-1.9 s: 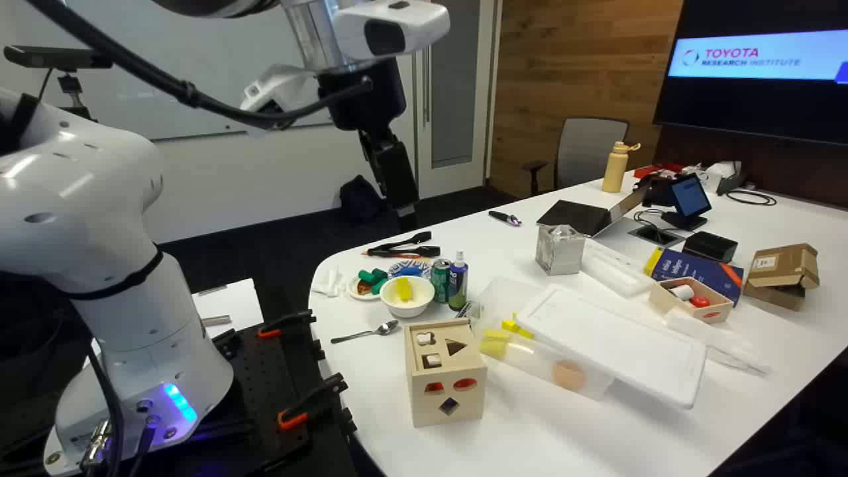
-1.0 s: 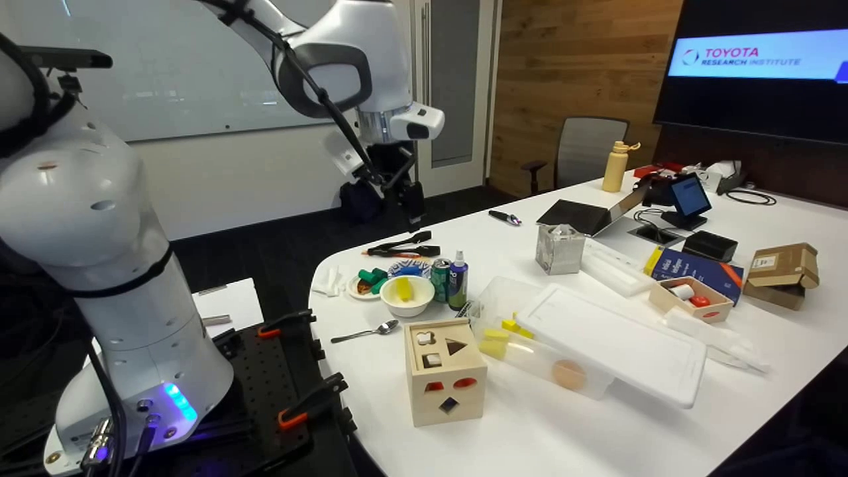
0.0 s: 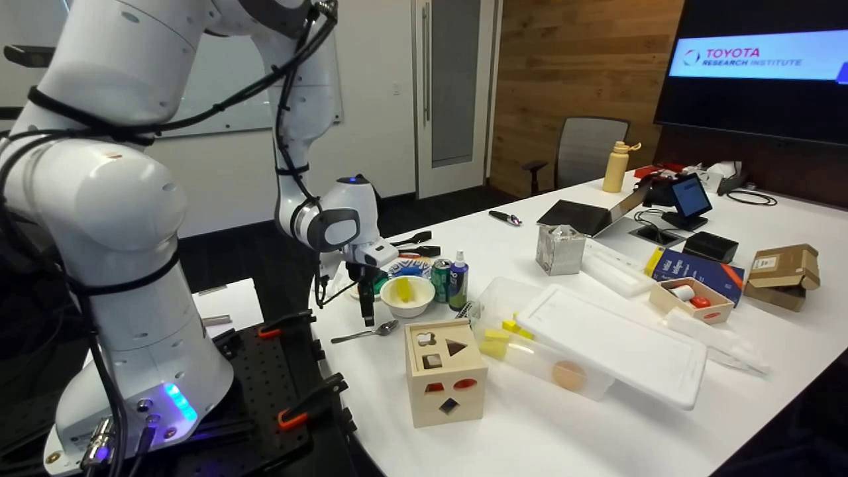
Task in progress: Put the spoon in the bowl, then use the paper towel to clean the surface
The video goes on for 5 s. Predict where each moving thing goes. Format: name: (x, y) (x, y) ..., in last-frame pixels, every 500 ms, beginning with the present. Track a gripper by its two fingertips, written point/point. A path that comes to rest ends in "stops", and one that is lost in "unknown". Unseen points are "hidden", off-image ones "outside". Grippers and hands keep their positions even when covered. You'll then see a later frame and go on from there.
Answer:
metal spoon: (368, 333) (369, 332) (370, 329) (369, 326) (367, 323) (374, 301) (389, 288) (395, 288) (402, 291) (399, 297) (395, 299)
gripper: (372, 324)/(371, 303) (370, 333)/(371, 314) (368, 332)/(371, 317) (369, 331)/(369, 327) (366, 330)/(366, 330) (372, 306)/(372, 306) (398, 293)/(398, 293) (396, 292)/(396, 291) (399, 298)/(399, 298) (404, 303)/(402, 296) (403, 289)/(395, 273)

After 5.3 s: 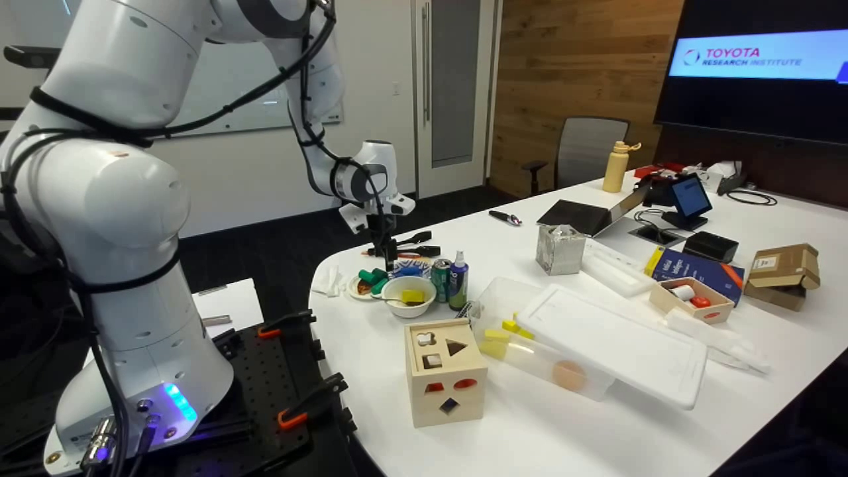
white paper towel: (327, 281) (327, 281) (327, 281) (327, 281) (327, 282) (325, 284) (335, 297) (353, 317) (370, 336) (383, 340) (386, 335)
gripper: (391, 270)/(380, 257) (358, 267)/(349, 254) (342, 275)/(334, 261) (345, 286)/(337, 269) (341, 288)/(336, 274) (334, 282)/(333, 280) (337, 292)/(337, 291) (361, 314)/(361, 313) (378, 328)/(378, 328) (389, 329)/(389, 329) (394, 324)/(394, 324)

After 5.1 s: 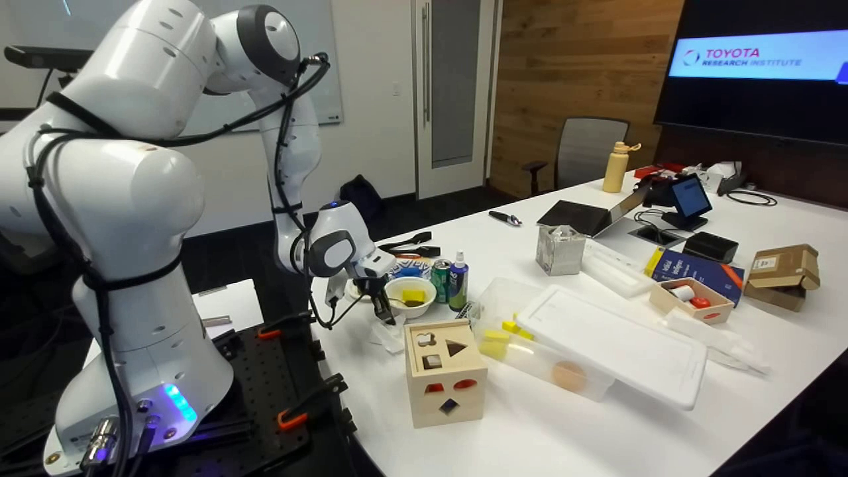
white paper towel: (387, 334) (373, 341) (380, 360) (374, 338) (367, 321) (356, 346) (366, 356) (370, 347) (357, 332) (340, 335) (350, 356)
gripper: (393, 322)/(393, 322) (383, 335)/(383, 335) (392, 346)/(392, 346) (386, 330)/(386, 330) (377, 310)/(377, 309) (368, 342)/(368, 342) (379, 352)/(379, 351) (382, 342)/(382, 341) (369, 318)/(369, 318) (344, 327)/(344, 327) (360, 344)/(360, 344)

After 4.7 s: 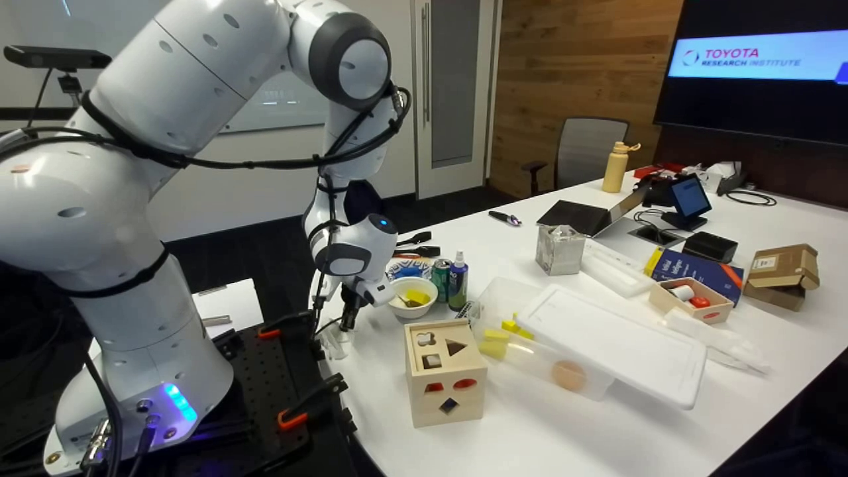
white paper towel: (334, 341) (357, 364) (382, 363) (394, 358) (404, 351) (406, 345) (380, 359) (362, 351) (348, 334) (334, 316) (339, 310)
gripper: (344, 331)/(344, 331) (370, 351)/(370, 350) (395, 355)/(395, 355) (411, 345)/(411, 344) (428, 339)/(428, 339) (423, 340)/(423, 340) (392, 342)/(392, 342) (368, 365)/(368, 365) (358, 329)/(358, 328) (338, 308)/(338, 308) (343, 301)/(342, 301)

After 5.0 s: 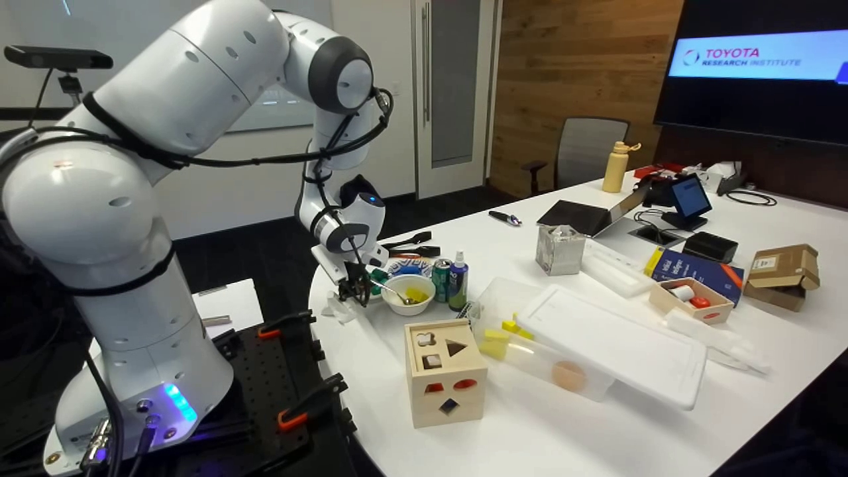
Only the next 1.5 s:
gripper: (343, 301)/(342, 301) (350, 303)/(342, 294) (356, 287)/(339, 271) (369, 269)/(352, 256)

